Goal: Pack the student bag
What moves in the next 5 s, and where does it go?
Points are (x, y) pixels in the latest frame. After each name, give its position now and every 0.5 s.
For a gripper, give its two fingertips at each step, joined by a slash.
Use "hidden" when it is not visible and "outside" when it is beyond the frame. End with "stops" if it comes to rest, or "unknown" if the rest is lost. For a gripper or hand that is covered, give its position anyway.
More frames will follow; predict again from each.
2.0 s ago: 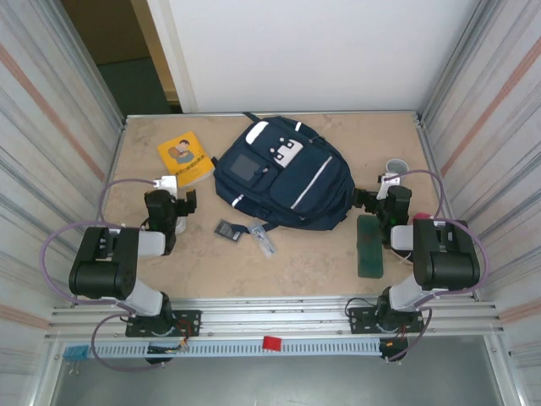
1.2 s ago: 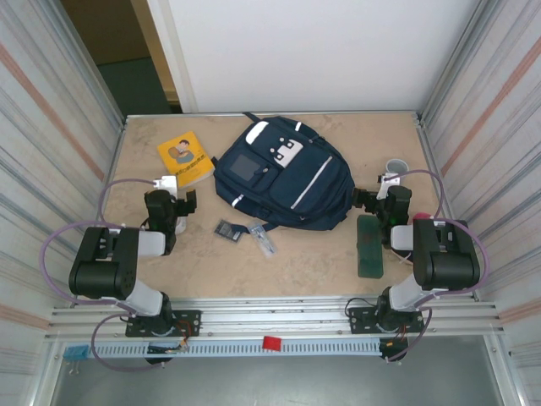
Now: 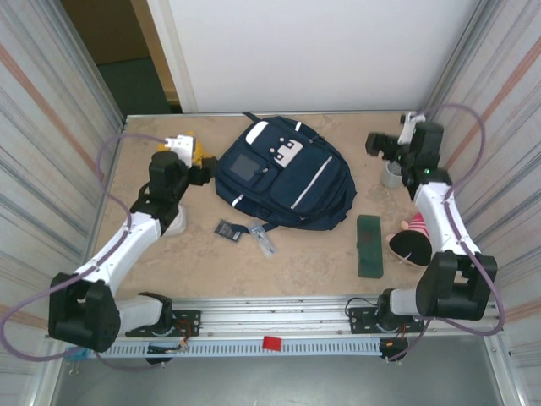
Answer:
navy blue backpack: (285, 174) (285, 174) (285, 182) (284, 192) (269, 193) (267, 193) (267, 193) (267, 191) (266, 193) (260, 194) (261, 195)
yellow book: (185, 159) (185, 159) (185, 159) (185, 158) (177, 155) stops
small black calculator: (228, 231) (228, 231) (221, 233) (216, 235) (204, 234) stops
clear plastic stationery packet: (262, 239) (262, 239) (256, 244) (246, 250) (230, 250) stops
left gripper: (215, 157)/(215, 174) (244, 175)/(243, 193) (257, 180)/(256, 195) (256, 171)/(256, 185) (244, 167)/(244, 181) (272, 173)/(267, 189) (305, 220)/(293, 230) (308, 218)/(303, 223) (294, 191)/(291, 195) (276, 180)/(273, 184) (275, 180)/(272, 184)
right gripper: (369, 134)/(367, 152) (333, 161)/(330, 178) (316, 190)/(313, 206) (290, 217)/(286, 233) (264, 218)/(260, 234) (314, 177)/(310, 194) (326, 201)/(345, 225) (327, 205)/(345, 228) (336, 201)/(337, 213) (330, 204)/(333, 214) (325, 184)/(322, 199)

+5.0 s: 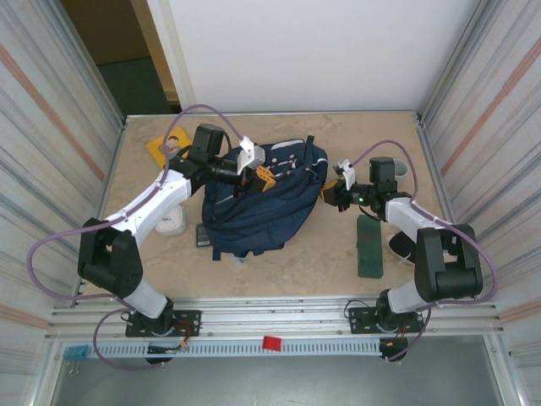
navy blue backpack: (261, 195) (258, 190) (261, 191) (261, 190) (259, 188) (258, 184) (259, 181) (262, 183) (269, 189) stops
left gripper: (275, 180)/(272, 184) (273, 174)/(270, 178) (267, 167)/(265, 172) (266, 168)/(265, 172) (271, 165)/(269, 169) (282, 161)/(280, 165) (293, 157)/(290, 161) (290, 160)/(288, 165) (295, 169)/(292, 173) (291, 172)/(288, 177) (269, 195)/(267, 210)
right gripper: (325, 184)/(322, 199) (325, 186)/(320, 199) (325, 177)/(317, 193) (318, 181)/(316, 189) (315, 189)/(314, 194) (308, 199)/(309, 204) (297, 209)/(299, 215) (304, 191)/(314, 204) (300, 181)/(318, 207) (297, 188)/(302, 199) (293, 189)/(297, 195)

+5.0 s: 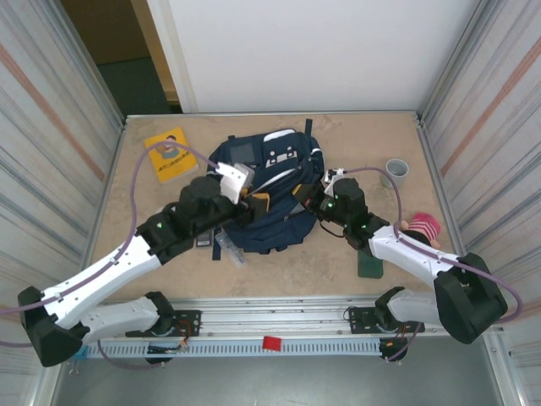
navy blue backpack: (266, 189) (264, 188) (264, 188) (264, 188) (265, 188) (271, 185) (271, 184) (290, 185) (290, 189) (289, 194) (290, 182)
clear plastic stationery packet: (230, 250) (230, 250) (230, 250) (230, 250) (232, 250) (234, 249) (234, 249) (242, 245) stops
left gripper: (269, 195)/(267, 210) (288, 222)/(280, 238) (293, 222)/(287, 235) (292, 223)/(289, 227) (270, 220)/(269, 225) (265, 219)/(265, 224) (276, 217)/(276, 222) (252, 211)/(252, 217) (244, 201)/(244, 206) (237, 191)/(237, 196) (238, 206)/(240, 215)
right gripper: (293, 189)/(297, 195) (290, 183)/(292, 188) (289, 182)/(291, 187) (287, 180)/(289, 185) (291, 175)/(292, 180) (302, 162)/(303, 167) (292, 189)/(292, 194) (308, 160)/(309, 165) (308, 153)/(309, 158) (308, 145)/(309, 151) (315, 165)/(321, 177)

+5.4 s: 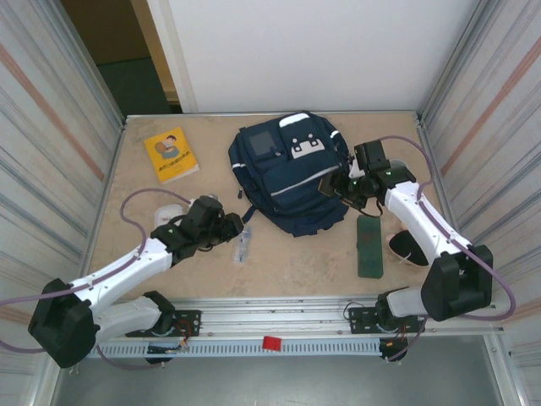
left gripper: (239, 217)/(243, 229) (235, 213)/(240, 226) (218, 198)/(224, 211) (190, 159)/(197, 172) (191, 152)/(195, 164) (186, 153)/(172, 173) (197, 159)/(182, 177) (203, 164)/(188, 180) (191, 161)/(174, 175) (184, 159)/(166, 172) (183, 162)/(163, 175)
right gripper: (320, 181)/(330, 198) (313, 180)/(319, 196) (303, 185)/(304, 200) (285, 163)/(286, 180) (262, 176)/(263, 193) (277, 181)/(278, 195) (290, 175)/(291, 188) (299, 170)/(299, 183) (287, 171)/(287, 185) (277, 172)/(277, 186) (275, 170)/(275, 185)

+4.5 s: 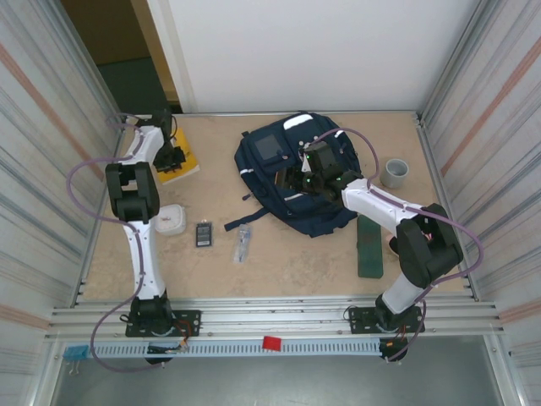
yellow book: (172, 156) (172, 156) (172, 156) (172, 156) (181, 158) (204, 167) (214, 188) (215, 187) (215, 186) (215, 184) (209, 171)
left gripper: (184, 159)/(166, 172) (183, 162)/(163, 175) (165, 156)/(143, 177) (167, 156)/(145, 176) (178, 158)/(155, 174) (200, 169)/(177, 177) (207, 195)/(182, 202) (200, 185)/(177, 202) (205, 186)/(187, 200) (210, 186)/(197, 198) (211, 185)/(206, 193)
right gripper: (277, 172)/(277, 186) (275, 170)/(275, 185) (262, 167)/(261, 185) (245, 166)/(245, 183) (235, 166)/(235, 182) (236, 167)/(236, 184) (237, 176)/(237, 193) (230, 187)/(230, 202) (233, 188)/(233, 203) (237, 189)/(237, 204) (239, 191)/(239, 206)

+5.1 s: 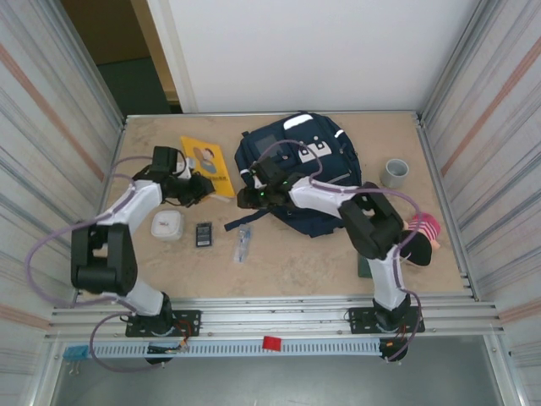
yellow book: (208, 168) (227, 156) (244, 152) (246, 152) (249, 150) (253, 156) (260, 165) (262, 168) (272, 164) (326, 155) (377, 165)
left gripper: (211, 185)/(207, 191) (233, 185)/(234, 189) (254, 183)/(255, 187) (258, 178)/(260, 183) (260, 176)/(263, 182) (258, 173)/(262, 183) (252, 168)/(255, 180) (246, 163)/(250, 172) (252, 155)/(257, 162) (271, 156)/(272, 169) (312, 184)/(304, 197)
right gripper: (239, 191)/(239, 206) (265, 172)/(270, 192) (272, 180)/(281, 208) (270, 171)/(274, 200) (275, 165)/(277, 188) (281, 165)/(283, 180) (290, 166)/(292, 177) (295, 168)/(298, 185) (289, 174)/(290, 182) (338, 168)/(338, 173) (386, 175)/(384, 180)

